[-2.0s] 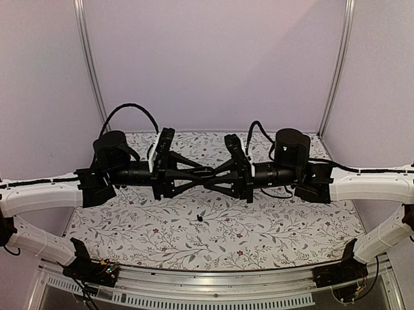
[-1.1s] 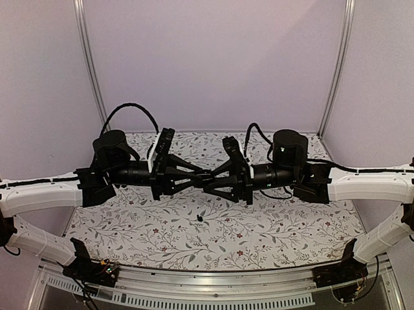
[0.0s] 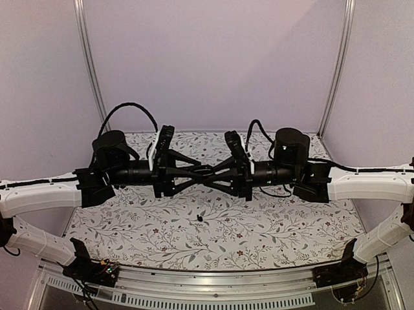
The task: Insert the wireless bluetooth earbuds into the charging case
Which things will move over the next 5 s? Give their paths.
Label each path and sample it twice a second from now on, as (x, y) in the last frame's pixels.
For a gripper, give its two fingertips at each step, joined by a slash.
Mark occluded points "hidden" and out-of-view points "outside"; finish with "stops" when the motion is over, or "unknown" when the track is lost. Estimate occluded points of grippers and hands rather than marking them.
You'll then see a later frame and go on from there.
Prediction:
black charging case: (202, 174) (204, 173) (206, 181) (218, 176) (217, 183) (215, 187) (215, 187) (215, 187) (215, 185) (212, 187) (215, 184)
robot's left gripper: (200, 164)/(201, 176) (193, 154)/(195, 162) (178, 141)/(183, 144) (186, 153)/(191, 160) (207, 167)/(208, 178) (213, 173)/(214, 184) (213, 172)/(215, 184) (213, 173)/(214, 185) (213, 173)/(214, 182) (202, 154)/(205, 162) (200, 160)/(202, 174)
robot's right gripper: (204, 183)/(204, 177) (205, 183)/(205, 177) (209, 190)/(210, 184) (221, 182)/(222, 177) (218, 190)/(218, 185) (217, 193)/(217, 188) (217, 193)/(217, 188) (217, 194)/(217, 188) (217, 193)/(217, 188) (216, 196)/(215, 191) (218, 192)/(218, 187)

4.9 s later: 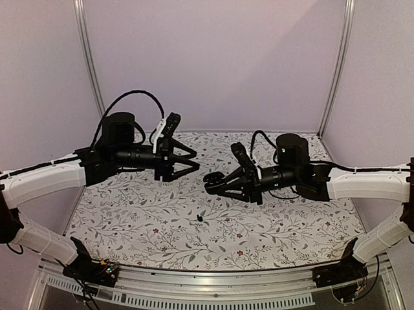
black charging case: (215, 183) (215, 185) (214, 185) (217, 181) (219, 180) (221, 180) (221, 178) (222, 178) (222, 178) (224, 178) (226, 176)
black earbud: hidden hidden hidden (117, 168) (117, 168) (117, 168) (117, 168) (117, 168) (119, 166) (139, 173) (156, 190)
robot's left gripper: (196, 155)/(199, 167) (208, 169)/(210, 182) (207, 167)/(209, 179) (173, 144)/(177, 148) (114, 152)/(125, 146) (108, 166)/(116, 162) (111, 167)/(117, 164) (112, 168)/(117, 166) (116, 165)/(118, 165) (133, 170)/(135, 170) (152, 183)/(154, 183)
robot's right gripper: (218, 192)/(218, 187) (218, 193)/(217, 188) (217, 195)/(217, 190) (219, 191)/(218, 186) (223, 188)/(223, 183) (224, 188)/(224, 183) (225, 187)/(224, 182) (225, 186)/(225, 181) (225, 187)/(225, 182) (227, 186)/(227, 182) (228, 185)/(228, 180)

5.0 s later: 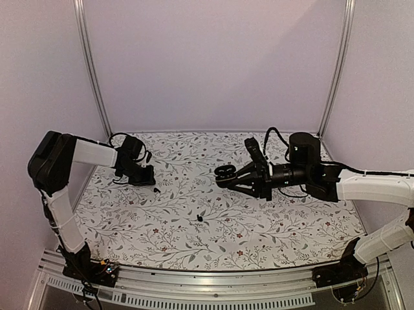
black earbud: (157, 190) (157, 190) (157, 191) (166, 191) (172, 193) stops
robot's left gripper: (153, 183)/(155, 183) (149, 185)/(155, 184) (153, 190)/(161, 188) (162, 188)/(170, 188) (168, 190)/(174, 191) (172, 187)/(179, 190) (170, 189)/(176, 192) (173, 190)/(178, 192) stops

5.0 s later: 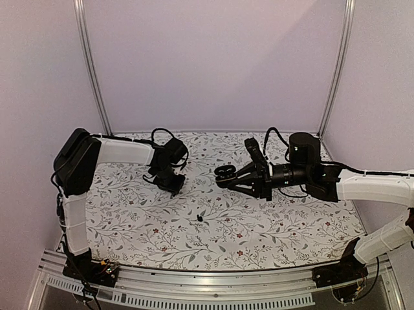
black charging case: (226, 176) (226, 176) (228, 178) (231, 174) (229, 169) (225, 167) (224, 162) (222, 159) stops
black earbud: (173, 194) (173, 194) (172, 187) (176, 152) (189, 145) (208, 154) hidden hidden hidden hidden hidden
robot's left gripper: (172, 192)/(178, 193) (173, 192)/(177, 194) (171, 183)/(175, 184) (172, 148)/(176, 149) (187, 141)/(190, 143) (205, 148)/(208, 152) (221, 157)/(224, 161) (223, 153)/(226, 157) (223, 152)/(227, 156) stops
robot's right gripper: (229, 185)/(229, 180) (229, 185)/(229, 180) (230, 187)/(230, 182) (232, 184)/(233, 178) (227, 180)/(229, 173) (223, 175)/(226, 169) (220, 170)/(224, 165) (218, 169)/(222, 164) stops

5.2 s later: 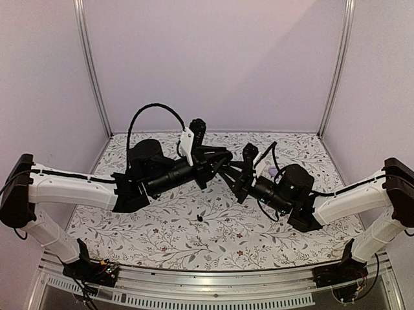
robot's left gripper: (226, 151)/(230, 154) (225, 149)/(229, 152) (225, 147)/(229, 150) (226, 148)/(230, 151) (227, 149)/(231, 152) (225, 150)/(230, 154) (221, 148)/(231, 154) (218, 146)/(232, 161) (205, 144)/(217, 157) (208, 156)/(212, 163) (210, 160)/(213, 169)
robot's right gripper: (217, 168)/(221, 164) (219, 165)/(223, 161) (219, 164)/(223, 160) (219, 164)/(223, 160) (220, 164)/(224, 160) (221, 165)/(225, 161) (221, 163)/(225, 159) (221, 159)/(225, 155) (222, 164)/(225, 160) (222, 167)/(225, 162) (219, 173)/(222, 169)

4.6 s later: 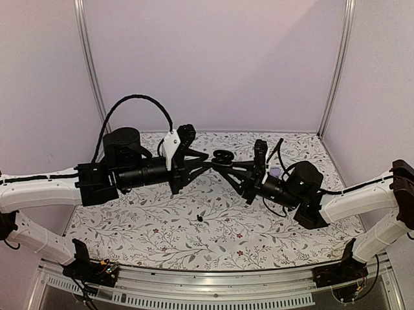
black charging case: (223, 160) (220, 164) (219, 166) (217, 165) (216, 168) (215, 176) (216, 177) (216, 178) (217, 178) stops
robot's left gripper: (208, 157)/(211, 164) (210, 161)/(214, 170) (212, 163)/(216, 173) (213, 163)/(216, 171) (213, 167)/(215, 171) (211, 171)/(212, 176) (211, 174)/(213, 179) (214, 175)/(215, 180) (216, 176)/(218, 180) (218, 178)/(220, 182) (218, 179)/(219, 183)
robot's right gripper: (221, 169)/(224, 164) (219, 173)/(222, 168) (218, 175)/(220, 170) (216, 175)/(218, 170) (216, 177)/(218, 172) (216, 185)/(218, 179) (217, 186)/(220, 180) (218, 185)/(220, 180) (217, 187)/(219, 181) stops

